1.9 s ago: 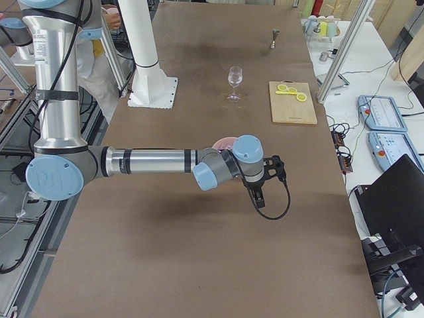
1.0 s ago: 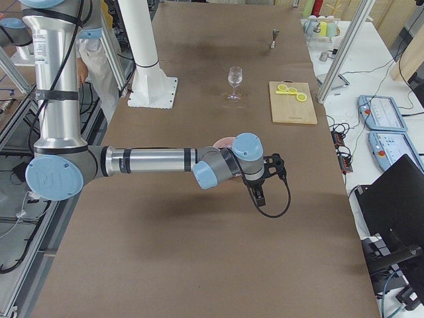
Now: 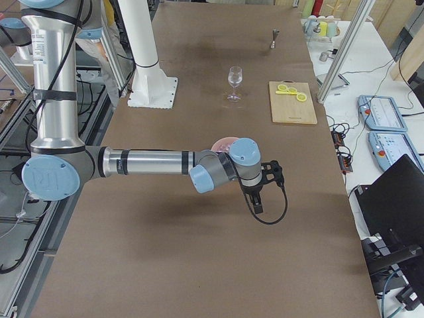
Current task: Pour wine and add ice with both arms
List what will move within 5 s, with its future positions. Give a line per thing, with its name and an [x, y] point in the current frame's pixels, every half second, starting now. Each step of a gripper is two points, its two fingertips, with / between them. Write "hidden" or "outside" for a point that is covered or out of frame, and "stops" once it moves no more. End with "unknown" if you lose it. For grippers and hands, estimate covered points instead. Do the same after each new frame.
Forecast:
robot's left gripper: outside outside outside outside [261, 3]/[259, 8] [266, 15]/[263, 21] [268, 25]/[267, 31] [266, 29]/[265, 35] [269, 28]/[269, 34] [271, 29]/[271, 36] [272, 33]/[272, 40]

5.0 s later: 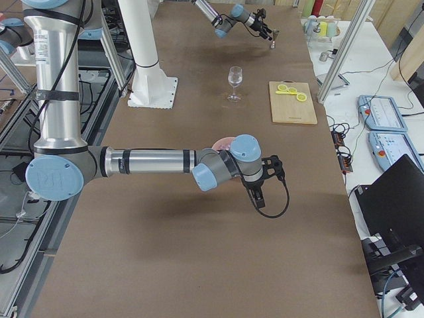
steel jigger: [274, 39] [274, 39] [274, 39] [274, 39] [274, 39] [276, 36] [279, 33] [281, 30] [281, 26] [281, 23] [278, 22]
robot's left gripper: [272, 33]/[272, 40] [272, 34]/[272, 41] [273, 36]/[273, 43] [274, 36]/[274, 43] [275, 36]/[276, 41] [277, 36]/[278, 41] [278, 38]/[279, 40] [285, 31]/[285, 33] [287, 29]/[287, 30] [286, 26]/[285, 27] [285, 24]/[284, 25]

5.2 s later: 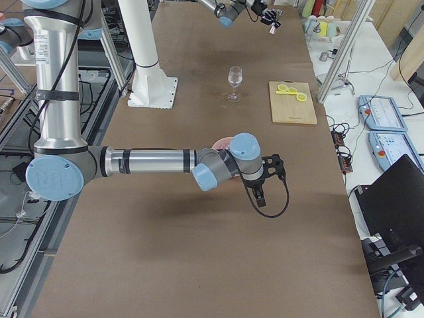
steel jigger: [276, 22] [264, 33] [252, 44] [242, 53] [242, 53] [243, 53] [244, 54] [246, 55] stops
robot's left gripper: [281, 26]/[279, 28] [273, 34]/[271, 36] [257, 51]/[255, 53] [249, 58]/[247, 61] [250, 58]/[247, 60] [251, 57]/[249, 60] [252, 57]/[250, 60] [253, 57]/[251, 60] [255, 56]/[252, 59] stops
robot's right gripper: [255, 183]/[262, 203] [255, 182]/[260, 203] [254, 182]/[258, 202] [253, 179]/[256, 201] [253, 177]/[256, 198] stops

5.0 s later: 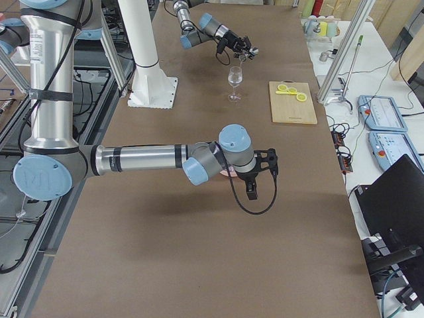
steel jigger: [248, 54] [250, 50] [252, 46] [258, 42] [274, 38] [280, 36] [279, 35] [274, 33] [273, 36] [271, 39] [271, 40]
robot's left gripper: [256, 56]/[254, 58] [256, 54]/[255, 56] [257, 50]/[255, 53] [267, 43]/[265, 46] [282, 39]/[281, 42] [286, 37]/[285, 40] [283, 38]/[283, 40] [278, 35]/[278, 36] [273, 38]/[274, 39] stops
robot's right gripper: [253, 175]/[255, 196] [253, 174]/[256, 195] [253, 173]/[255, 194] [253, 173]/[255, 194] [255, 171]/[256, 192] [253, 158]/[253, 177] [249, 144]/[248, 162] [247, 140]/[246, 159] stops

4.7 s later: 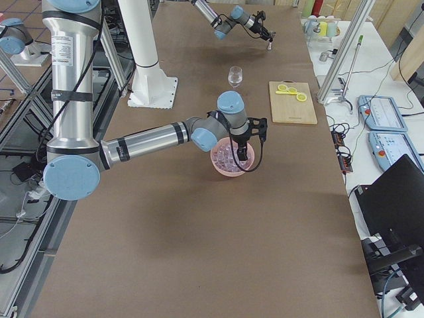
clear ice cube: [227, 160] [227, 160] [227, 160] [227, 160] [227, 160] [227, 160] [227, 160] [232, 141] [238, 120] [241, 99] [238, 82]
robot's left gripper: [272, 38]/[272, 41] [272, 35]/[272, 41] [268, 28]/[267, 34] [270, 12]/[269, 17] [273, 7]/[272, 11] [272, 5]/[273, 8] [273, 4]/[273, 7] [273, 4]/[273, 7] [273, 3]/[273, 6] outside/[274, 1] outside
robot's right gripper: [247, 141]/[246, 159] [247, 140]/[246, 158] [247, 140]/[246, 159] [242, 145]/[240, 163] [233, 144]/[231, 160] [230, 145]/[228, 160] [230, 150]/[228, 161] [230, 155]/[229, 159] [237, 133]/[237, 137] [241, 93]/[241, 97] [231, 71]/[232, 75]

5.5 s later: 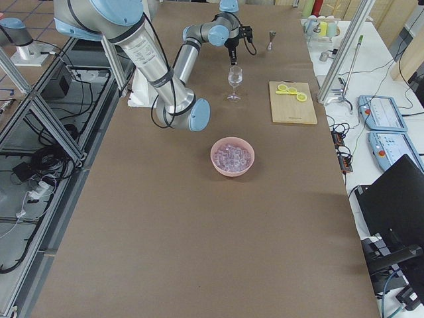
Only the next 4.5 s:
clear ice cube: [234, 64] [235, 67] [237, 70] [238, 72] [236, 76] [235, 79] hidden hidden hidden [235, 79]
robot's right gripper: [232, 62]/[233, 66] [233, 65]/[234, 69] [233, 63]/[235, 70] [238, 62]/[240, 74] [249, 74]/[253, 87] [259, 92]/[265, 105] [262, 115]/[271, 129] [258, 141]/[269, 157] [250, 157]/[258, 176] [241, 172]/[248, 192]

